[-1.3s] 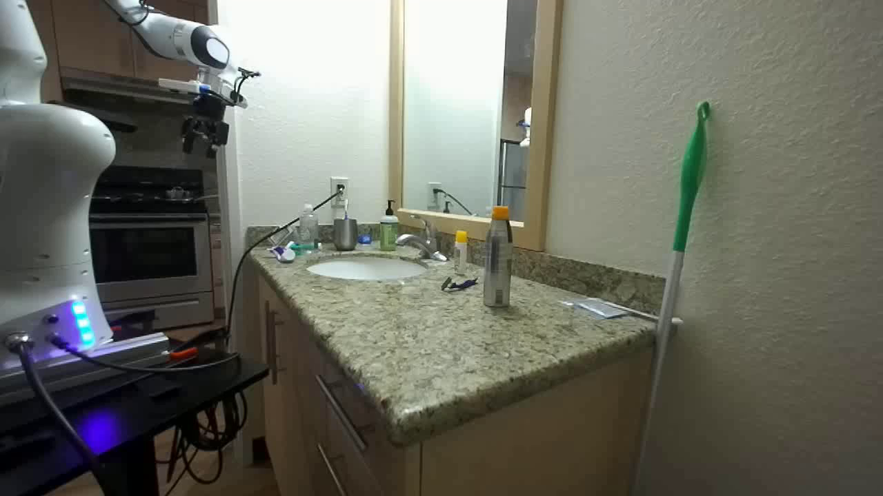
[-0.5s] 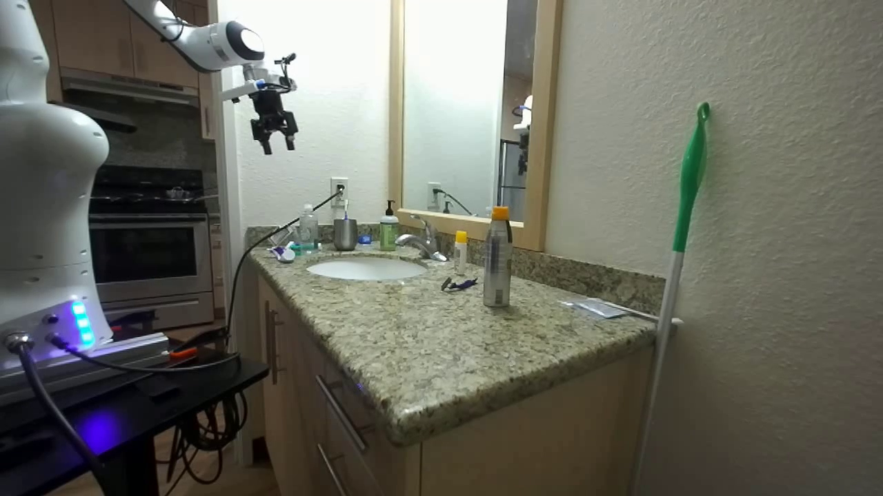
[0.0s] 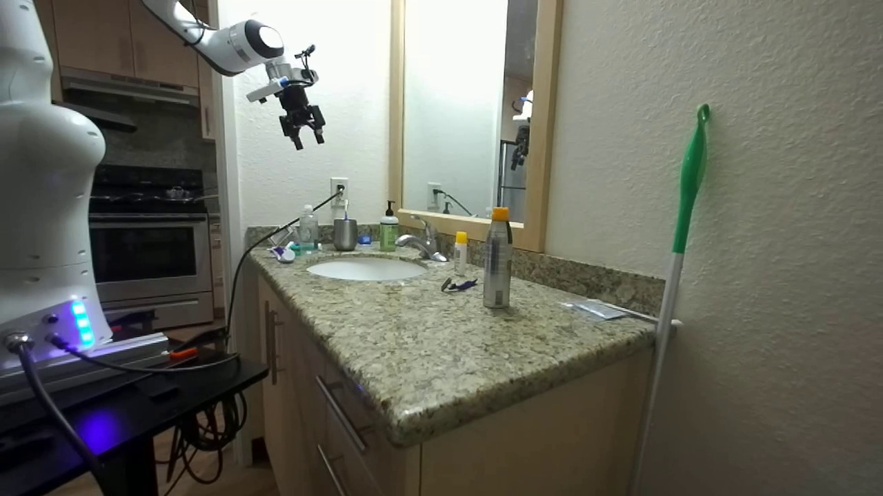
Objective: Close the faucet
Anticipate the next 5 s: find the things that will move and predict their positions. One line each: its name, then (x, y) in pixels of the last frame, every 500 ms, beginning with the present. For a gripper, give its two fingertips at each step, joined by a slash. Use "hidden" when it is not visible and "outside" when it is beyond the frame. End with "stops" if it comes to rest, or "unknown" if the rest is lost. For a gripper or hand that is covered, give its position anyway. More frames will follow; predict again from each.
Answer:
gripper: (322, 143)/(302, 149) (386, 163)/(371, 170) (404, 172)/(390, 178) (422, 190)/(412, 195) (425, 196)/(416, 202) (423, 201)/(415, 206) (415, 207)/(408, 212) (423, 203)/(416, 208) (428, 211)/(422, 216) (423, 210)/(418, 215) (405, 216)/(402, 224)

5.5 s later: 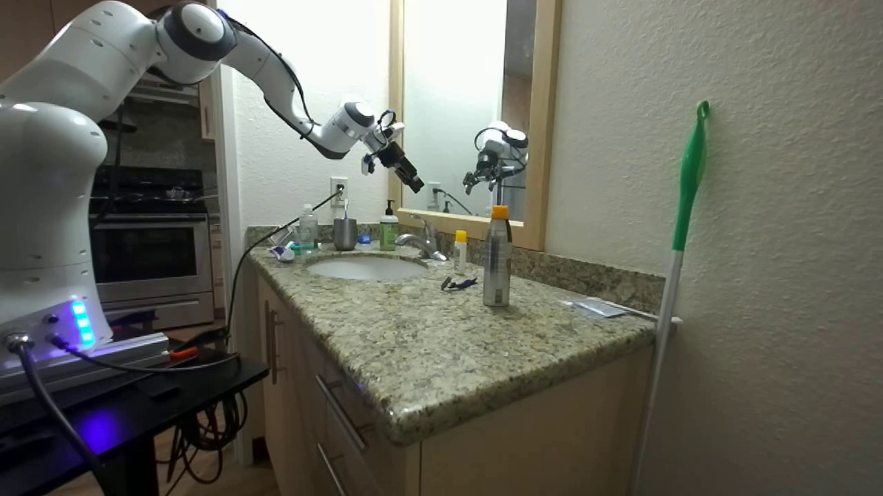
gripper: (421, 188)/(417, 193) (420, 189)/(416, 195) (420, 196)/(416, 203) (413, 205)/(409, 212) (417, 201)/(413, 209) (418, 199)/(414, 205) (418, 201)/(414, 207) (421, 214)/(417, 222) (416, 211)/(414, 225) (415, 216)/(412, 232) (426, 171)/(424, 188)

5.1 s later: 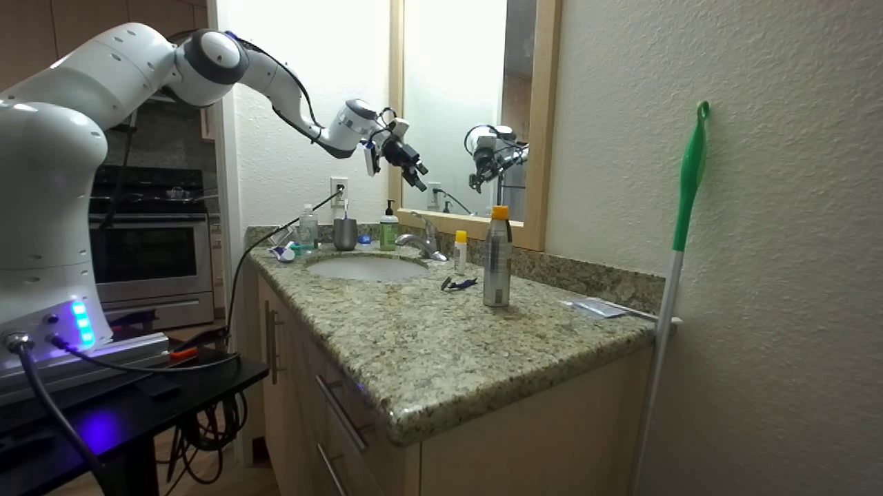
gripper: (426, 174)/(424, 190) (424, 204)/(421, 217) (432, 210)/(427, 221) (421, 206)/(418, 222) (411, 208)/(409, 229) (404, 195)/(400, 217) (419, 190)/(417, 210) (421, 191)/(419, 211) (425, 203)/(421, 221) (422, 204)/(419, 222) (397, 212)/(395, 232)

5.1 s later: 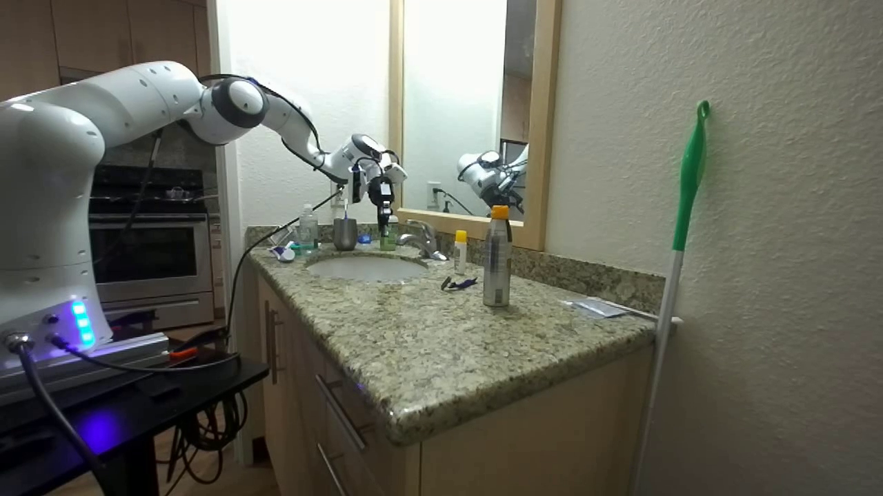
gripper: (387, 217)/(384, 237) (392, 203)/(389, 220) (407, 187)/(405, 204) (421, 200)/(421, 219) (413, 204)/(412, 221) (411, 208)/(411, 226) (394, 213)/(395, 231) (407, 208)/(406, 225) (417, 204)/(416, 220) (410, 205)/(408, 220) (394, 224)/(388, 239)

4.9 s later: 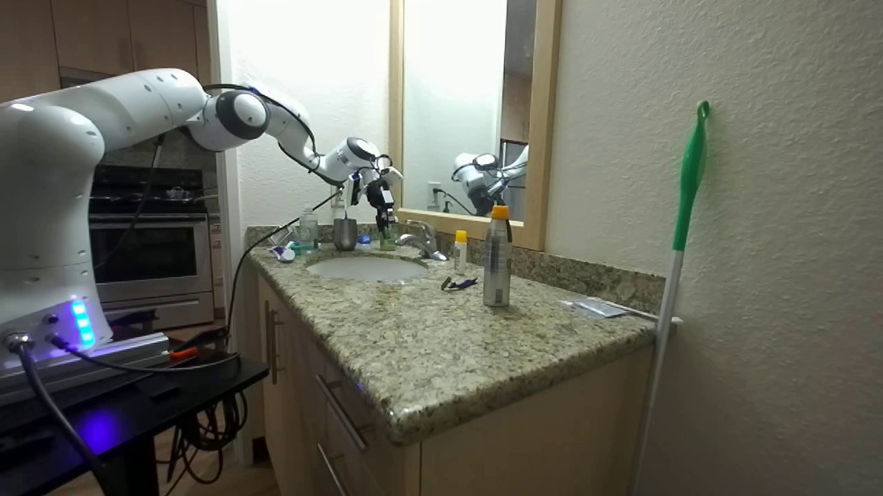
gripper: (392, 224)/(387, 239) (403, 211)/(398, 224) (406, 205)/(402, 218) (410, 203)/(407, 216) (413, 202)/(411, 215) (406, 213)/(403, 226) (395, 251)/(392, 264) (407, 221)/(402, 230) (414, 209)/(411, 220) stops

